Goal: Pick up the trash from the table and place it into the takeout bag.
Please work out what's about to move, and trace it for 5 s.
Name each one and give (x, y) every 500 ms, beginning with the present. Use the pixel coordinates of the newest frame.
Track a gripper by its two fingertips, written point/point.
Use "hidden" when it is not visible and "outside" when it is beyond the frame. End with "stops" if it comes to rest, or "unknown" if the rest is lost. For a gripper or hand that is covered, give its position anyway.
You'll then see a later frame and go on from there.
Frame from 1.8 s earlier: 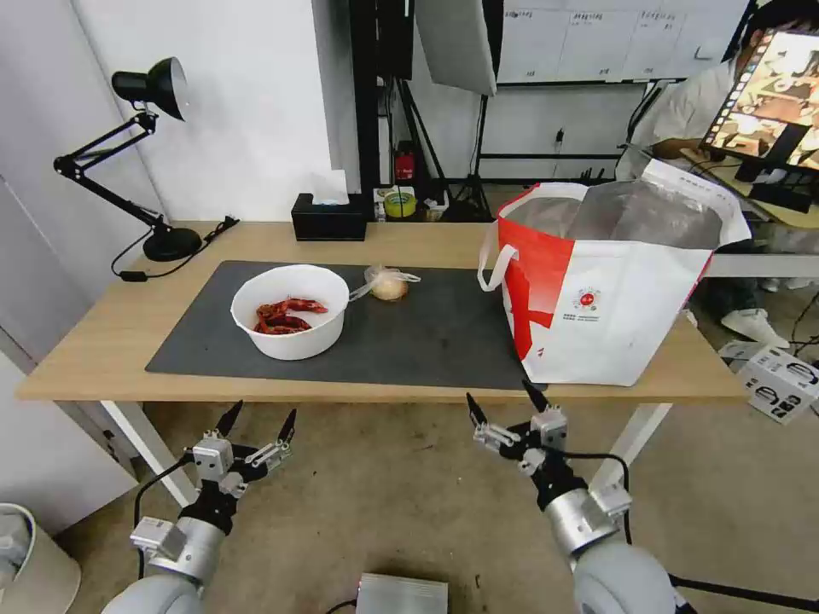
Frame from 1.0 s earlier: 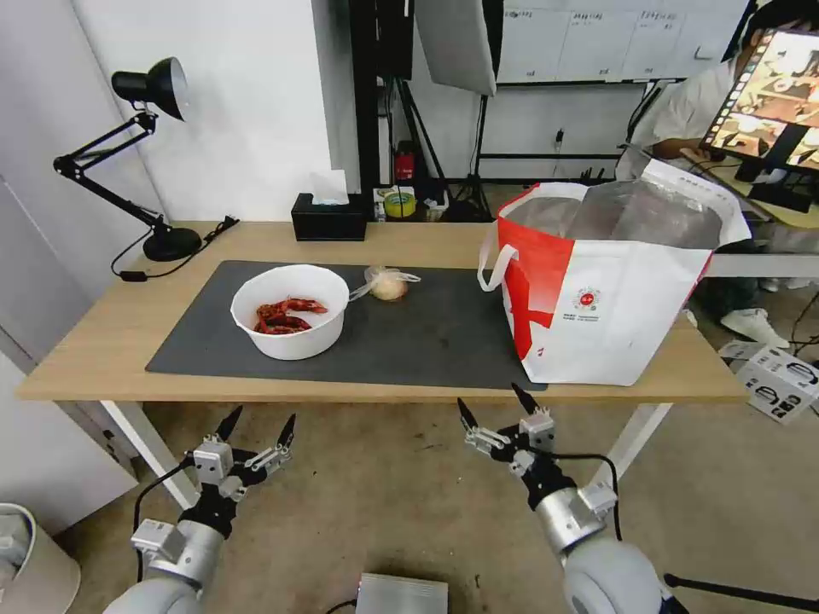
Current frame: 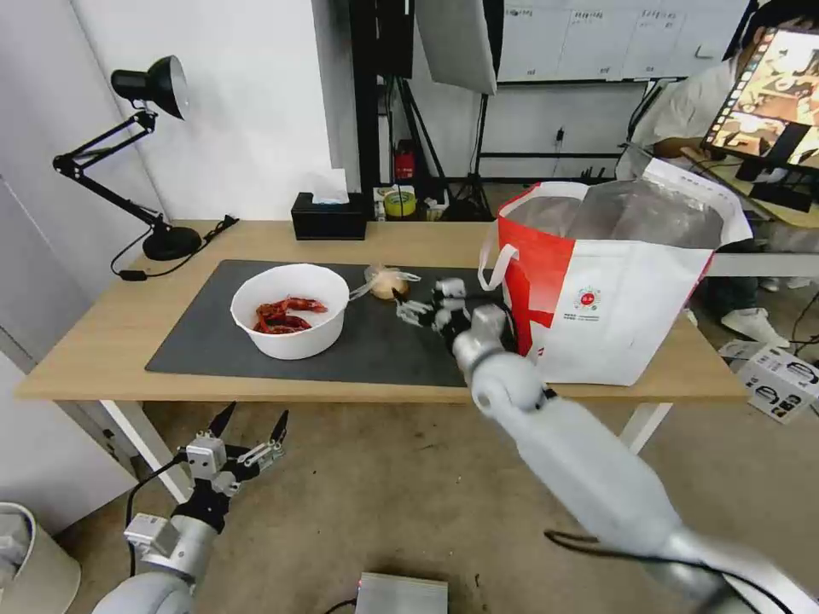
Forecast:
egg in clear plastic wrap: (388, 284) (388, 284) (388, 284) (386, 283) (384, 283) (386, 281) (390, 279) (400, 260) (455, 204) (551, 167) (597, 181)
robot's right gripper: (439, 282)/(394, 291) (422, 265)/(381, 272) (410, 258)/(369, 264) (406, 269)/(367, 276) (404, 278)/(365, 286) (398, 279)/(373, 285) (394, 284)/(389, 285) (403, 271)/(401, 272) (443, 194)/(440, 195) (567, 163)/(564, 163) (604, 184)/(599, 184)

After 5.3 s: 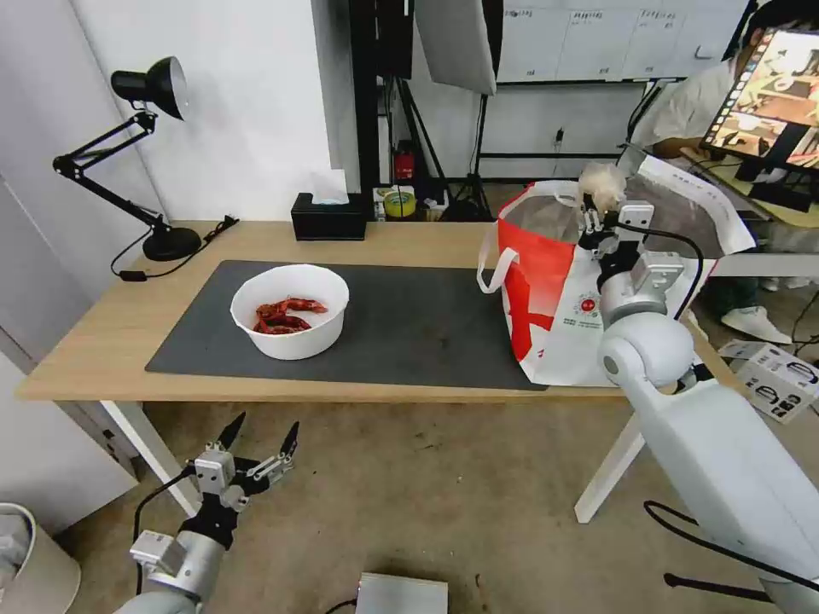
robot's left gripper: (242, 417)/(298, 425) (241, 415)/(298, 423) (242, 413)/(298, 422) (232, 407)/(290, 416) (232, 409)/(290, 416) (233, 411)/(291, 419) (232, 412)/(290, 420) (231, 414)/(289, 422) (230, 413)/(288, 421) (203, 371)/(262, 373) (201, 302)/(254, 297)
robot's right gripper: (613, 192)/(588, 192) (632, 188)/(571, 189) (612, 183)/(549, 185) (518, 239)/(464, 260) (521, 349)/(468, 370) (527, 374)/(474, 395) (530, 389)/(477, 405) (533, 394)/(480, 407) stops

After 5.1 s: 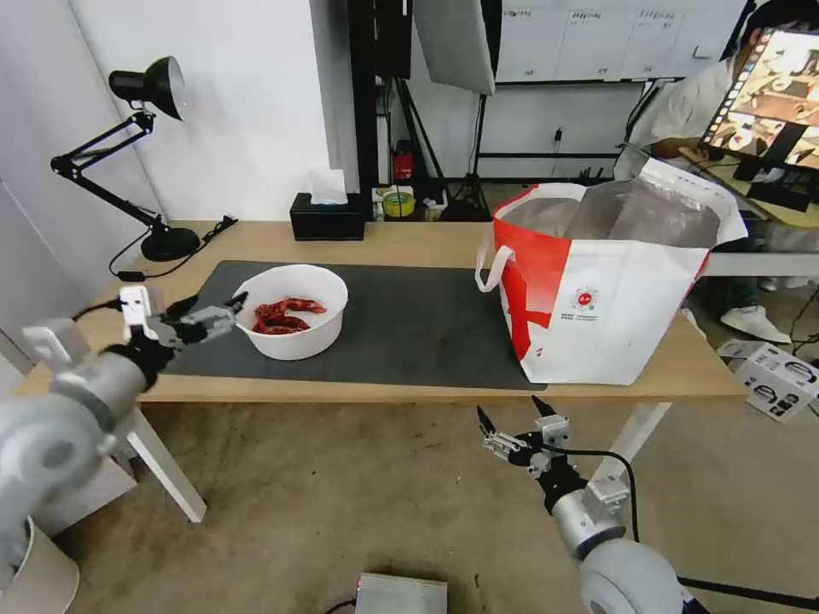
white bowl of crayfish shells: (290, 311) (290, 311) (290, 311) (290, 311) (290, 311) (290, 311) (290, 311) (299, 311) (299, 330) (321, 297) (359, 243)
robot's left gripper: (192, 299)/(245, 293) (176, 289)/(225, 282) (192, 302)/(236, 292) (208, 299)/(251, 291) (224, 302)/(267, 296) (233, 305)/(276, 300) (231, 310)/(275, 307) (251, 313)/(274, 312) (262, 316)/(263, 316) (278, 279)/(278, 279) (307, 216)/(307, 216)

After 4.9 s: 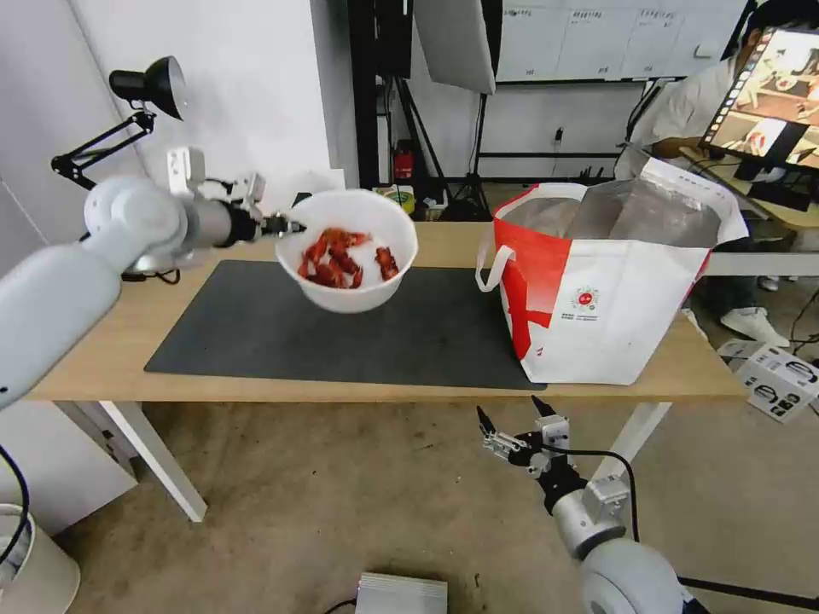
white bowl of crayfish shells: (347, 251) (406, 210) (490, 174) (541, 169) (570, 166) (566, 171) (581, 190) hidden hidden hidden hidden
robot's left gripper: (304, 225)/(304, 225) (358, 181)/(358, 181) (435, 148)/(435, 148) (500, 121)/(500, 121) (514, 149)/(514, 149) (508, 141)/(508, 141) (530, 157)/(530, 157) (533, 189)/(536, 191) (517, 179)/(548, 191) (466, 154)/(517, 170) (349, 199)/(396, 206)

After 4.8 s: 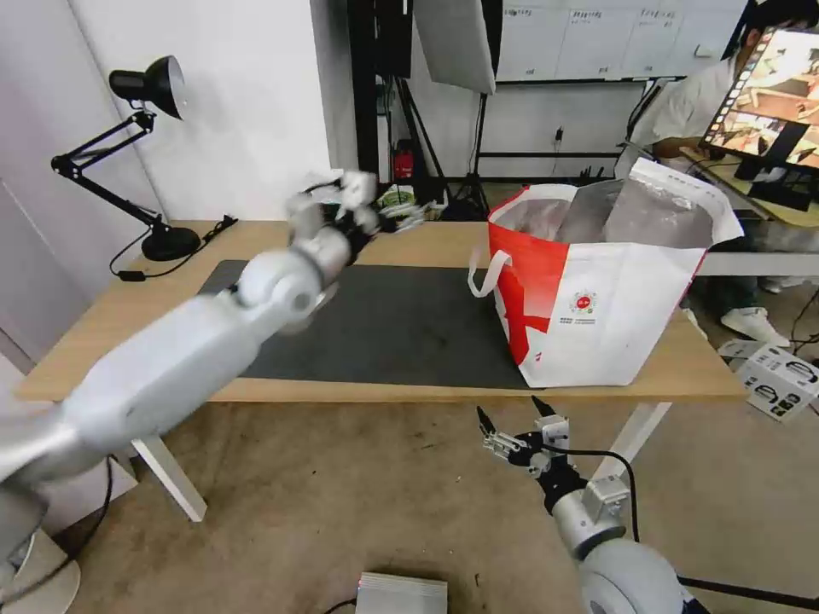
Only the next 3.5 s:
robot's left gripper: (392, 183)/(440, 193) (307, 240)/(353, 248) (256, 285)/(303, 292) (212, 323)/(264, 327) (184, 374)/(239, 378) (173, 395)/(229, 397) stops

